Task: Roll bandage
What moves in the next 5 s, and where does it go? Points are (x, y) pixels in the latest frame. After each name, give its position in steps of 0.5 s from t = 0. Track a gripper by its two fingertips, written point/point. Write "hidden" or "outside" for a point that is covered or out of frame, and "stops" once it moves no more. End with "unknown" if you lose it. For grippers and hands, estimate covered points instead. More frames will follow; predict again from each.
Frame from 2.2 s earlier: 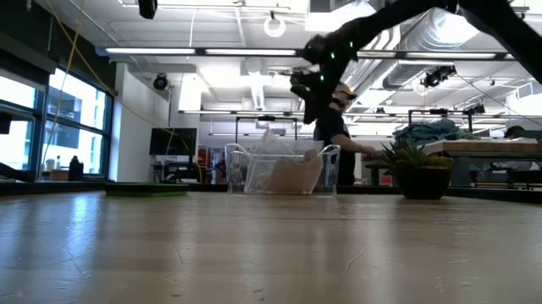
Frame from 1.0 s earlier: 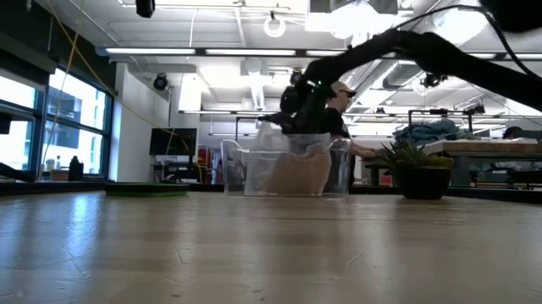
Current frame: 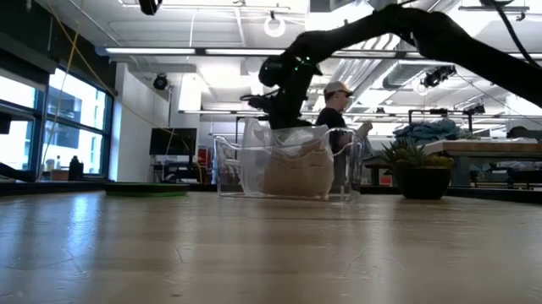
clear plastic bin: (287, 167) (295, 164) (303, 162) (307, 160) (308, 160) (310, 159) stops
zip bag with beige bandage: (287, 162) (297, 158) (307, 153) (311, 151) (310, 150) (311, 149) (314, 148) stops
robot's left gripper: outside outside outside outside outside outside outside (176, 54)/(176, 54) (154, 90)/(154, 90) (151, 117)/(151, 117) (151, 117)/(151, 117)
robot's right gripper: (272, 146)/(272, 146) (256, 163)/(256, 163) (246, 156)/(246, 156) (315, 138)/(315, 138) (322, 139)/(322, 139) (337, 154)/(337, 154) (348, 117)/(348, 117) (371, 77)/(371, 77) (389, 80)/(389, 80) (386, 40)/(386, 40) (399, 24)/(399, 25)

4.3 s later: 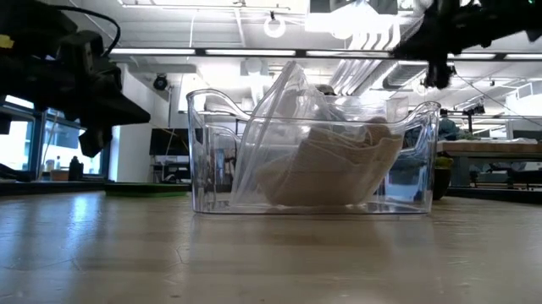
robot's left gripper: (150, 119)/(150, 119) (151, 117)/(151, 117) (151, 117)/(151, 117) (151, 117)/(151, 117) (151, 117)/(151, 117) (151, 117)/(151, 116) (146, 87)/(146, 87) (143, 77)/(143, 77) stops
robot's right gripper: (388, 61)/(388, 61) (391, 29)/(391, 29) (434, 47)/(434, 47) (441, 88)/(441, 88) (426, 99)/(426, 99) (426, 114)/(426, 114) stops

